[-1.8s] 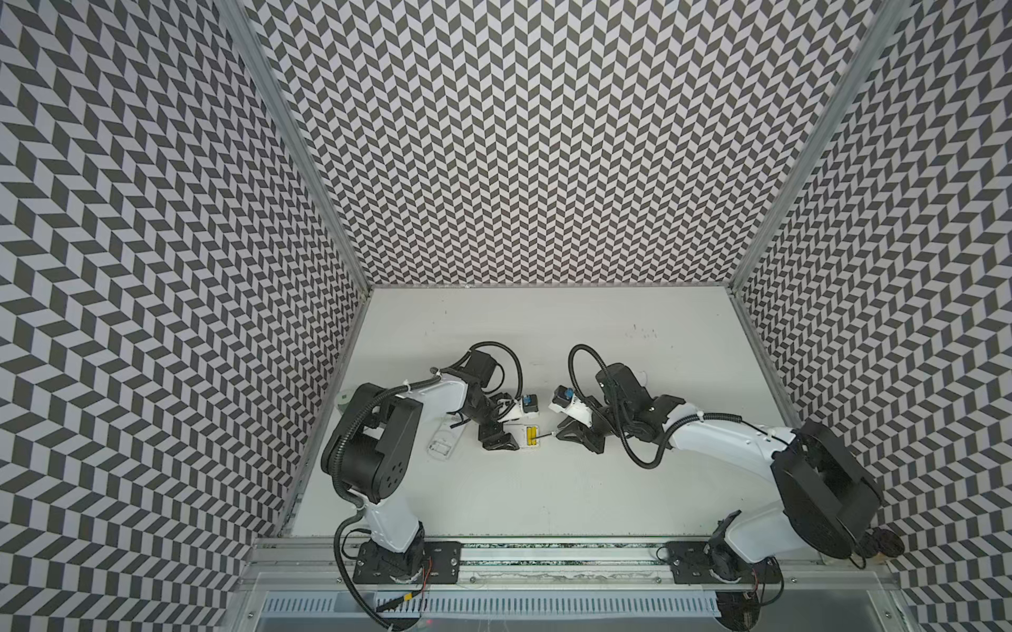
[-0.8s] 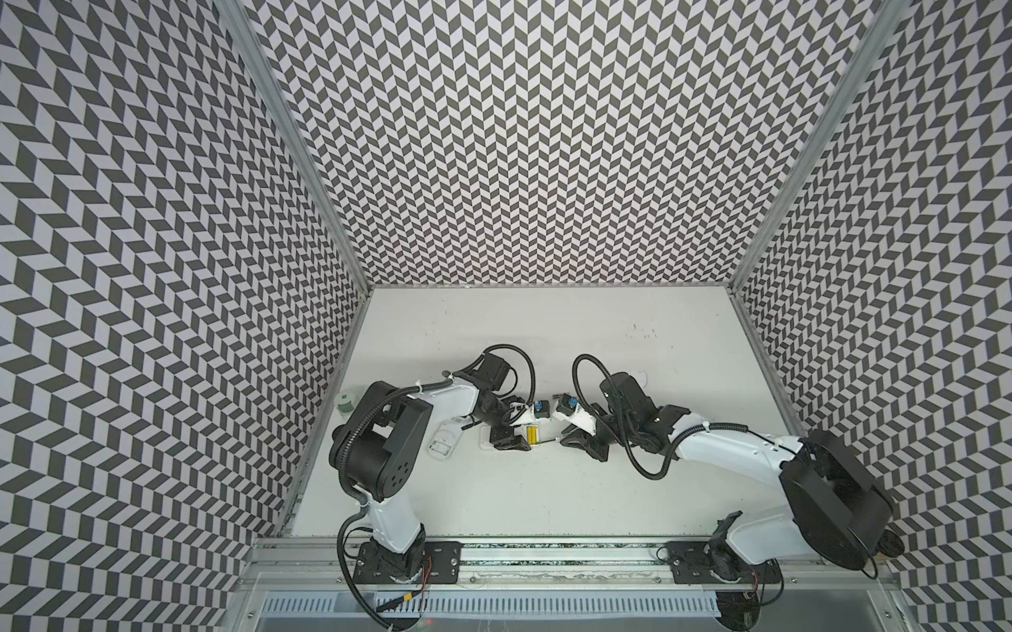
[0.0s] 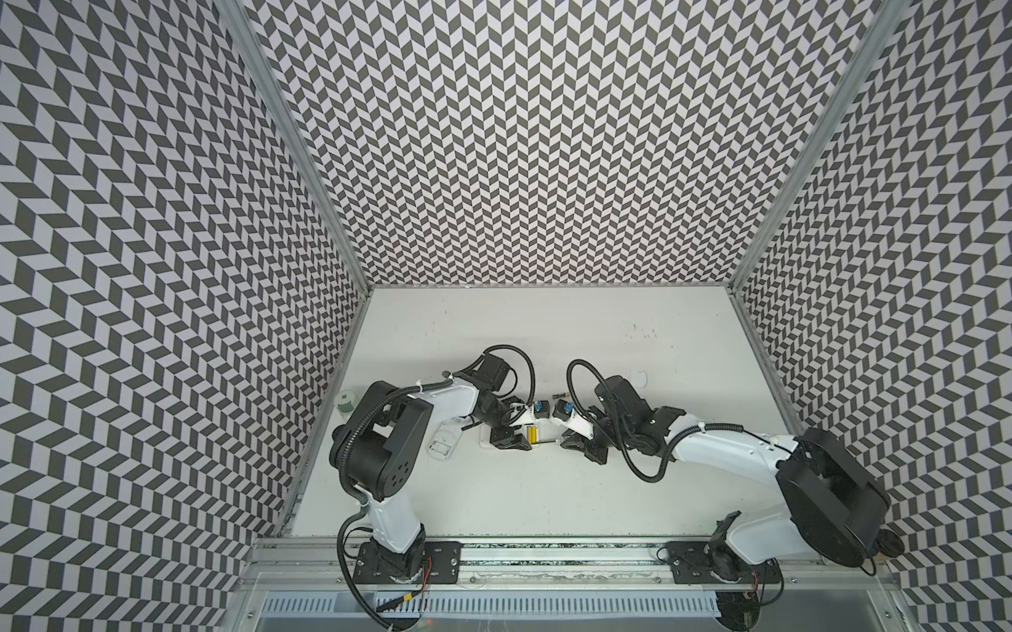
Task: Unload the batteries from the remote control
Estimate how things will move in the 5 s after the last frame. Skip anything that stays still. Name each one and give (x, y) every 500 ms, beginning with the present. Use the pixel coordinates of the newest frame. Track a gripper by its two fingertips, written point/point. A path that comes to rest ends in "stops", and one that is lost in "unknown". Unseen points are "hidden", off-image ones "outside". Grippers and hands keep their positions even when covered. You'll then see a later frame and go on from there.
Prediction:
thin screwdriver: (563, 438) (560, 435) (555, 433) (556, 431) (559, 419) (561, 410) (559, 413) (561, 416) (560, 420) (560, 427) (560, 436)
robot's left gripper: (530, 426)/(529, 448) (530, 427)/(529, 448) (530, 427)/(529, 447) (527, 424)/(526, 452) (523, 424)/(522, 450) (529, 405)/(529, 432) (540, 407)/(540, 421) (543, 420)/(543, 421) (543, 425)/(542, 426) (537, 410)/(536, 432) (523, 408)/(523, 438)
robot's right gripper: (562, 445)/(564, 438) (560, 443)/(561, 436) (553, 438)/(554, 432) (553, 439)/(554, 433) (554, 429)/(556, 423) (566, 411)/(568, 405) (558, 418)/(560, 413) (561, 422)/(564, 410) (562, 422)/(563, 415) (561, 430)/(562, 424) (559, 439)/(560, 433)

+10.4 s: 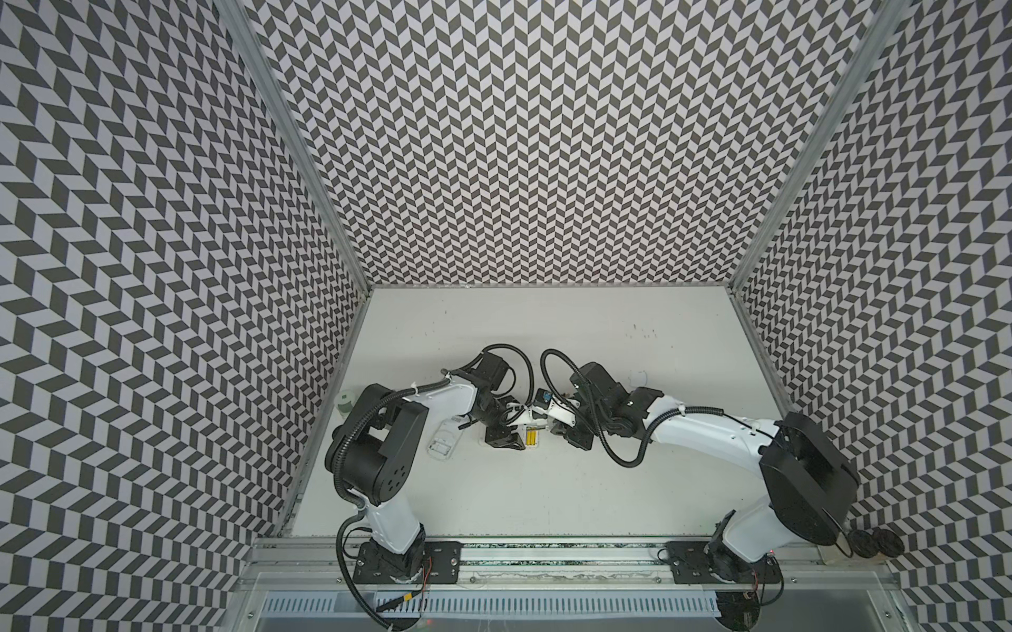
thin screwdriver: (552, 428) (552, 427) (552, 427) (553, 426) (553, 425) (552, 422) (549, 418) (565, 410) (564, 417) (563, 429) (557, 436)
robot's right gripper: (553, 432)/(554, 425) (554, 427)/(556, 421) (556, 427)/(558, 421) (559, 426)/(561, 420) (556, 427)/(558, 421) (554, 427)/(556, 421) (548, 422)/(549, 415) (566, 410)/(567, 404) (565, 423)/(566, 417) (563, 435)/(564, 429) (556, 441)/(557, 434)

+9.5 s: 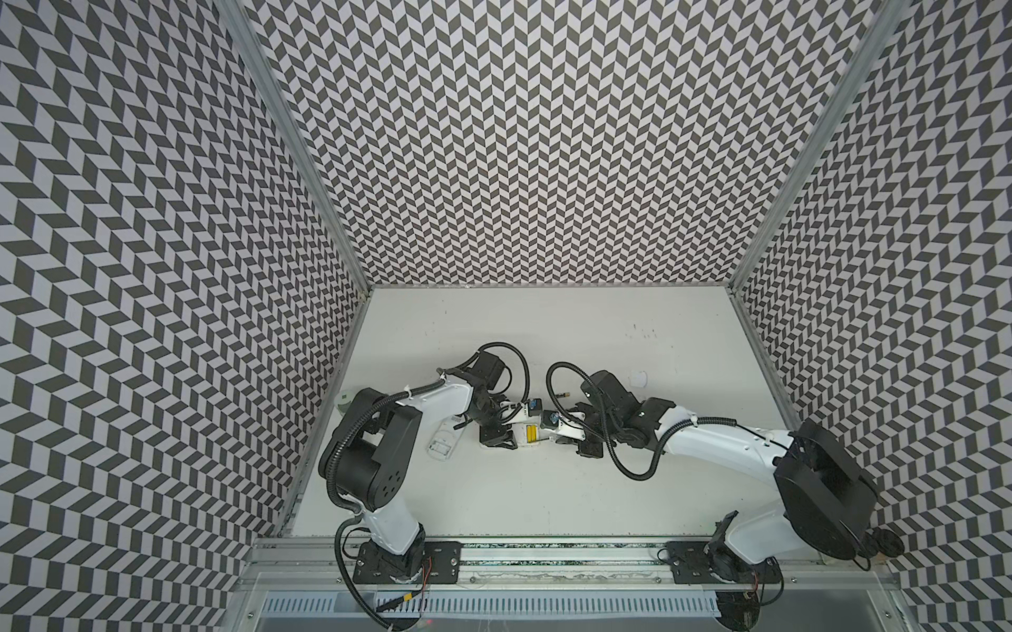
robot's right gripper: (558, 441)/(558, 434) (560, 444)/(560, 437) (559, 444)/(560, 437) (560, 445)/(561, 438) (562, 410)/(565, 404) (560, 439)/(560, 432) stops

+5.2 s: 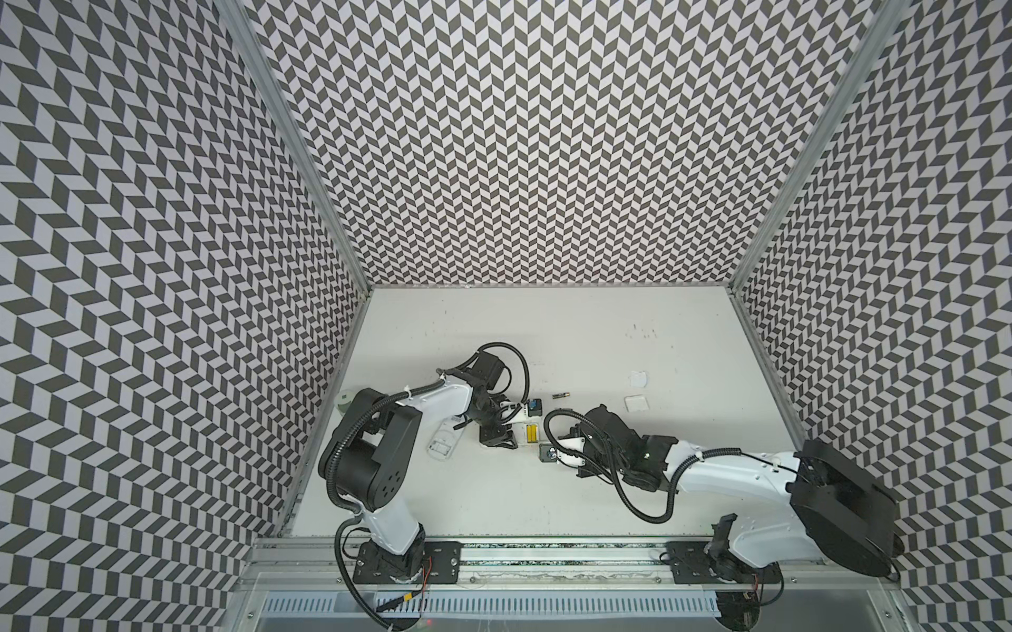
yellow battery: (530, 433) (530, 433) (530, 431) (544, 436) (571, 456) (588, 476) (599, 487) (610, 499) stops
thin screwdriver: (557, 444) (558, 444) (560, 442) (564, 422) (580, 388) (601, 377) (622, 371) (643, 365) (614, 392) (584, 423) (559, 454)
robot's left gripper: (514, 427)/(515, 446) (514, 427)/(515, 446) (514, 426)/(515, 445) (515, 426)/(515, 445) (520, 424)/(520, 451) (579, 410)/(572, 452) (618, 469)/(612, 516) (612, 453)/(609, 499) (612, 416)/(611, 464) (480, 354)/(502, 387) (470, 369)/(491, 401)
robot's right gripper: (562, 443)/(562, 436) (562, 444)/(562, 437) (562, 443)/(563, 436) (571, 407)/(574, 401) (585, 397)/(588, 391) (628, 370)/(633, 365) (643, 374)/(649, 371) (648, 377)/(655, 373) (639, 380)/(645, 377) (585, 436)/(588, 430) (565, 469)/(566, 463)

